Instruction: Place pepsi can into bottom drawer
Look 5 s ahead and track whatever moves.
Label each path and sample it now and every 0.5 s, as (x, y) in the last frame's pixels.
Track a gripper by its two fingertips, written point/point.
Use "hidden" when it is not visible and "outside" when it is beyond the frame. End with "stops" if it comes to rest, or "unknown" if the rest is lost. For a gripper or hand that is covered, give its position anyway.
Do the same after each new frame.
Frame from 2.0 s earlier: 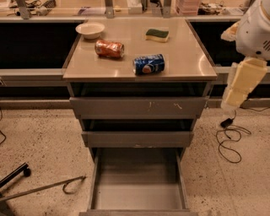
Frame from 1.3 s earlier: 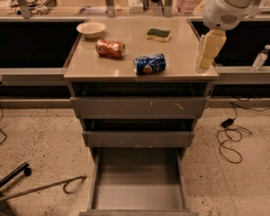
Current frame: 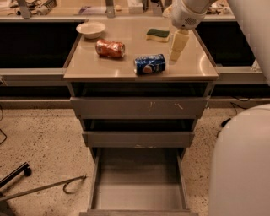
blue pepsi can: (149, 65) (149, 65) (149, 65) (149, 65) (149, 65) (149, 64) (149, 64) (148, 69) (143, 84) (141, 95) (143, 98)
robot gripper: (172, 63)/(163, 14) (161, 68)/(154, 21) (156, 74)/(147, 33) (153, 74)/(146, 40) (150, 73)/(145, 47) (147, 72)/(144, 53) (147, 72)/(144, 55) (146, 78)/(143, 59) (142, 92)/(138, 74) (140, 104)/(136, 85) (143, 107)/(138, 88)

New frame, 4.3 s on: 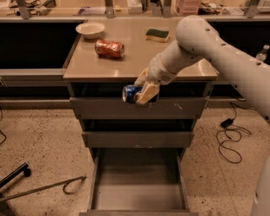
blue pepsi can: (140, 94) (143, 97) (148, 105) (150, 124) (144, 141) (144, 143) (144, 151) (143, 156) (143, 158) (143, 168) (142, 175)
robot gripper: (139, 103)/(135, 84) (142, 106)/(137, 87) (146, 114)/(142, 94) (147, 134)/(145, 113) (141, 150)/(140, 130) (140, 152)/(140, 132) (140, 159)/(140, 140) (139, 163)/(142, 146) (139, 165)/(142, 148) (139, 174)/(144, 159) (139, 180)/(144, 167)

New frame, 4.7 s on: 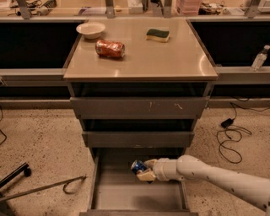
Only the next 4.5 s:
blue pepsi can: (143, 171) (142, 177) (142, 182) (139, 185) (138, 188) (137, 191) (137, 193) (136, 195) (137, 196) (138, 197)
robot gripper: (139, 177)/(144, 163) (138, 182)/(144, 169) (138, 186)/(144, 174) (135, 189)/(142, 177) (134, 192)/(141, 181) (134, 195)/(141, 184) (133, 197)/(140, 186) (132, 198)/(140, 187) (132, 200)/(143, 185) (132, 202)/(146, 184)

